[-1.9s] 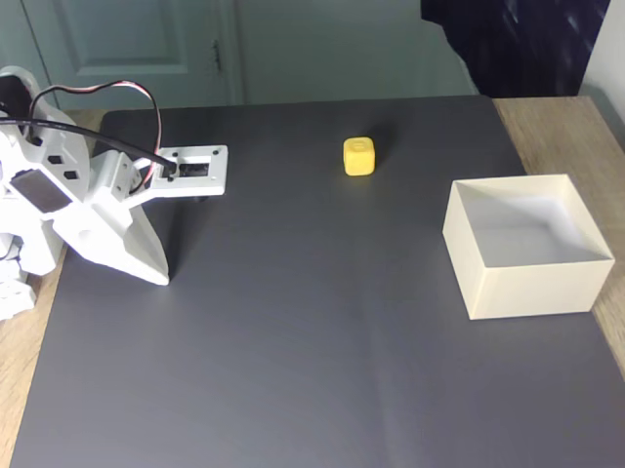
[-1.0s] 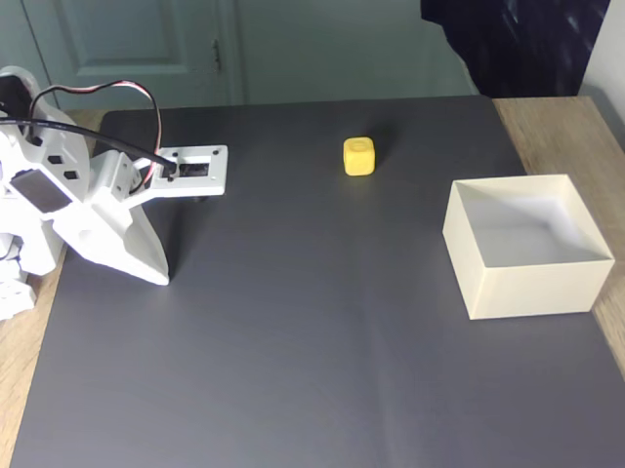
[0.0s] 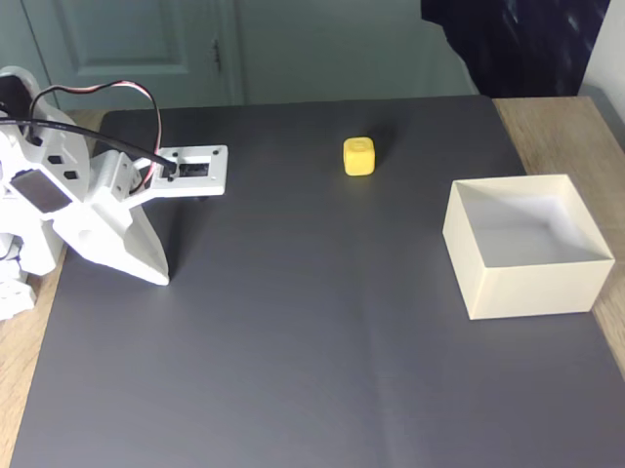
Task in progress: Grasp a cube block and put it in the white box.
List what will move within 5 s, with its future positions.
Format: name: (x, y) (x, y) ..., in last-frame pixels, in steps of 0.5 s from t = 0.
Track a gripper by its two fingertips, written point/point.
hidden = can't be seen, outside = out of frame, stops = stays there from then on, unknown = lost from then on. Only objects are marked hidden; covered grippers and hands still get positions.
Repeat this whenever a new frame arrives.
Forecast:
gripper: (168, 283)/(168, 283) (168, 283)/(168, 283) (168, 283)/(168, 283) (162, 300)/(162, 299) (168, 278)/(168, 278) (212, 223)/(212, 223) (342, 136)/(342, 136) (380, 138)/(381, 135) (372, 156)/(389, 118) (372, 178)/(389, 142) (387, 175)/(403, 139)

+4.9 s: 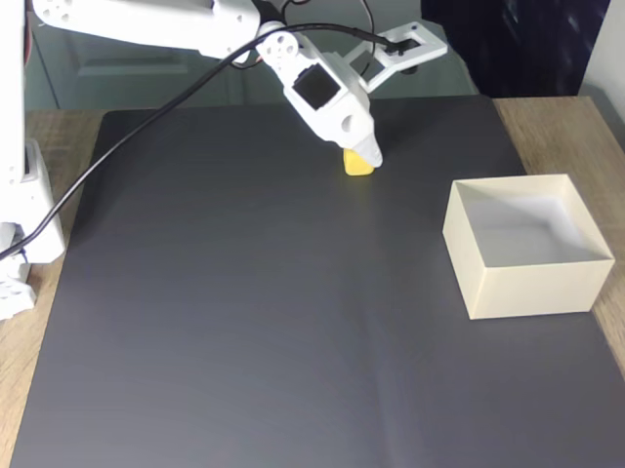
yellow cube block: (358, 156) (358, 156) (358, 156) (362, 152) (396, 130) (430, 108) (492, 124) (544, 145) (551, 153) hidden hidden
gripper: (390, 172)/(406, 136) (381, 187)/(396, 155) (390, 175)/(398, 156) (390, 168)/(397, 152) (410, 108)/(416, 90) (465, 117)/(477, 94) (541, 134)/(553, 108) (595, 167)/(607, 142) (601, 176)/outside (573, 204)/(593, 173) (509, 105)/(509, 105)

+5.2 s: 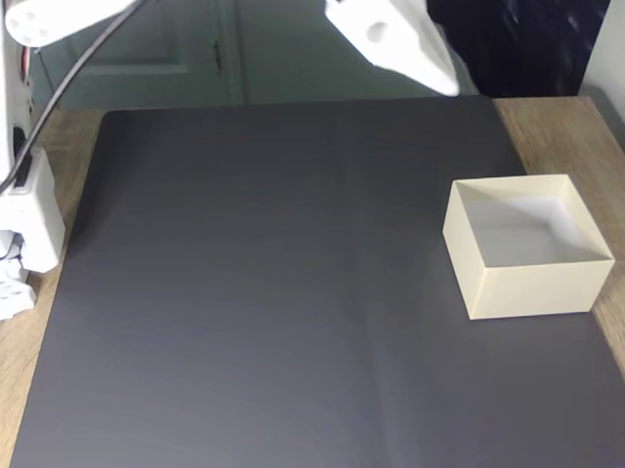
gripper: (477, 73)/(477, 73) (396, 45)/(396, 45) (298, 79)/(298, 79) (243, 156)/(243, 156) (228, 201)/(228, 201) (216, 246)/(216, 246) (185, 267)/(185, 267) (170, 275)/(175, 270) stops

